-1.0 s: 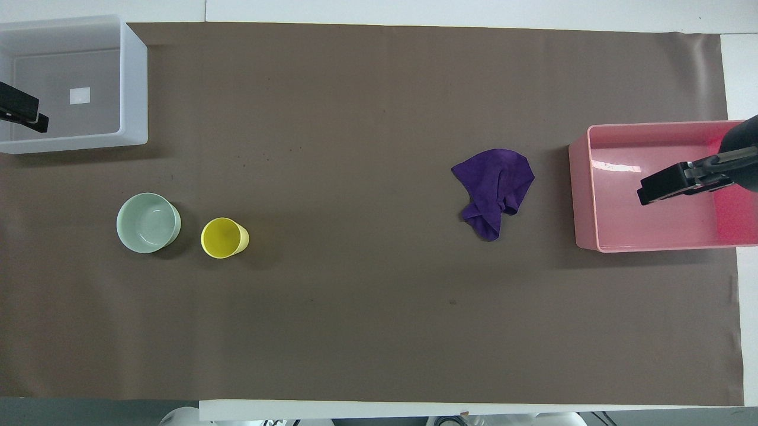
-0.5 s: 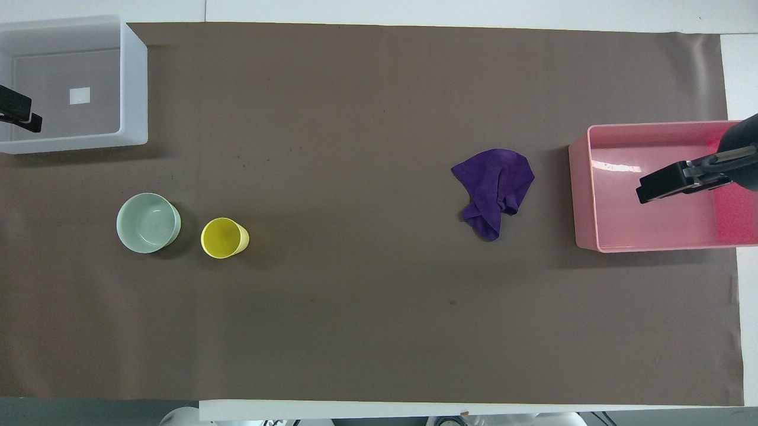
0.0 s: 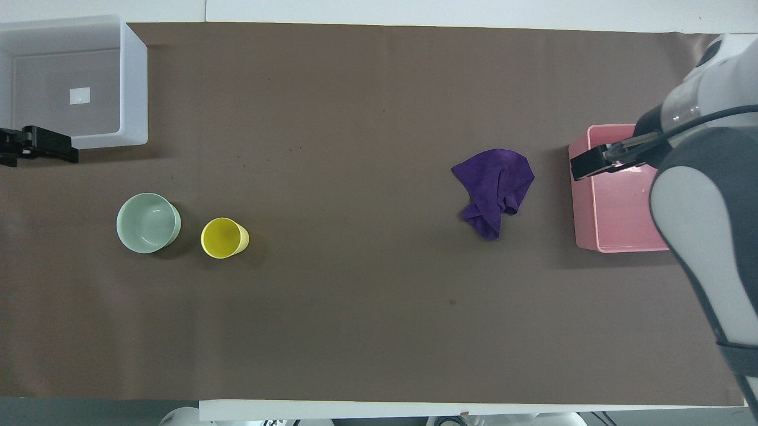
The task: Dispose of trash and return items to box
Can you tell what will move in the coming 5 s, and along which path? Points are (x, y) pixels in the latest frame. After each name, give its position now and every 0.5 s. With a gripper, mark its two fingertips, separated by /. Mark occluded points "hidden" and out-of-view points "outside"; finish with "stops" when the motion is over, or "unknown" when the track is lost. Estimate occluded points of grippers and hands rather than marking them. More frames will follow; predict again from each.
pale green bowl: (148, 222) (148, 222) (148, 224) (135, 225) (84, 162) (59, 83) (69, 82) (76, 84) stops
purple cloth: (494, 189) (494, 189) (494, 189) (499, 186) (530, 174) (598, 168) (646, 185) (634, 200) (627, 204) stops
robot's left gripper: (70, 155)/(12, 159) (146, 231)/(102, 235) (139, 242)/(121, 245) (119, 243)/(117, 243) (30, 164)/(29, 164) (30, 82)/(28, 83) (41, 89)/(40, 90) (31, 78)/(19, 83) (66, 111)/(15, 129) (197, 218)/(150, 227) (223, 233)/(185, 241)
robot's right gripper: (633, 161)/(577, 174) (536, 162)/(492, 172) (515, 176)/(480, 183) (501, 180)/(495, 181) (537, 162)/(532, 163) (634, 154)/(627, 155) (676, 175)/(671, 176) (645, 195)/(635, 197) (670, 184)/(629, 192) (639, 161)/(590, 168) (688, 159)/(626, 170)

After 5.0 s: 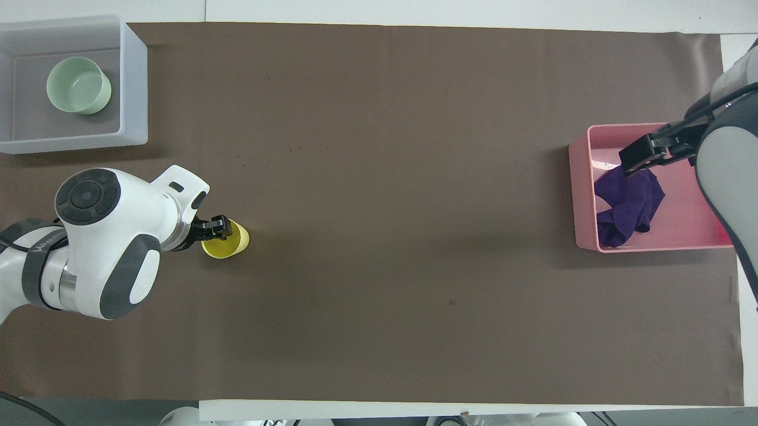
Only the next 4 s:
yellow cup: (224, 238) (215, 207) (118, 94) (43, 56) (71, 72) stops
robot's left gripper: (223, 233)/(186, 241) (198, 212)/(197, 212) (86, 97)/(85, 97) (15, 65)/(14, 65) (48, 80)/(47, 80) (47, 74)/(36, 80) (58, 91)/(6, 113) (90, 174)/(27, 180) unknown
robot's right gripper: (689, 160)/(627, 170) (695, 181)/(634, 190) (683, 173)/(624, 181) (681, 181)/(622, 188) (685, 175)/(626, 183) (685, 176)/(626, 184) (685, 176)/(626, 184) (693, 174)/(632, 182) unknown

